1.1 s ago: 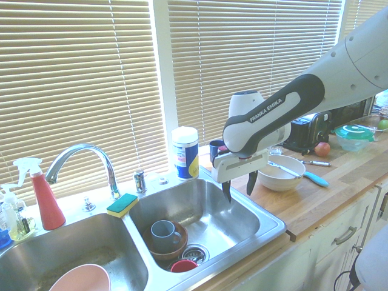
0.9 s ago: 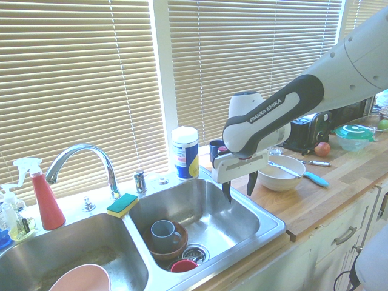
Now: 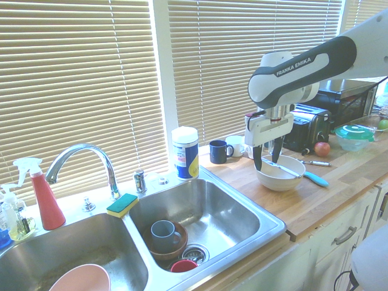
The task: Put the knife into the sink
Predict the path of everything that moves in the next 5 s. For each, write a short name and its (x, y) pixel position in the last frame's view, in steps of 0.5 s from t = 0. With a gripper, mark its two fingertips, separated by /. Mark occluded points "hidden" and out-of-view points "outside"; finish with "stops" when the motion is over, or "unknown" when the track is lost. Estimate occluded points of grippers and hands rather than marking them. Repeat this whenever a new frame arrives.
silver table knife: (279, 167) (279, 167) (279, 167) (279, 167) (279, 167) (279, 164) (279, 162) (252, 169) (216, 179) (200, 195) (196, 215)
robot gripper: (259, 170)/(274, 163) (279, 167)/(294, 161) (281, 174)/(297, 167) (282, 177)/(297, 172) (283, 177)/(294, 172) (284, 174)/(292, 170) (285, 171)/(290, 168) (258, 178)/(263, 176) (222, 190)/(228, 187) (204, 206)/(210, 203) (199, 225)/(205, 222)

